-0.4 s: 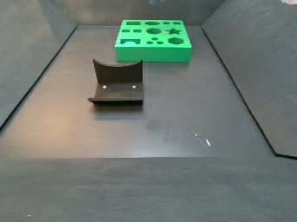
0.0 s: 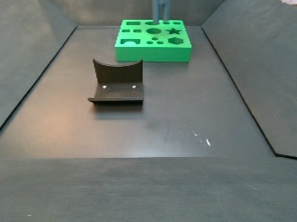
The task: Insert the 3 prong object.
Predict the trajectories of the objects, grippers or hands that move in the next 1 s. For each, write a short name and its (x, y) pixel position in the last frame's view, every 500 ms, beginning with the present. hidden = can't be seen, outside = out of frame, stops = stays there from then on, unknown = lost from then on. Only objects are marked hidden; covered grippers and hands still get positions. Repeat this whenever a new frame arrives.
blue-gray three-prong object: (161, 10) (162, 19) (157, 19)

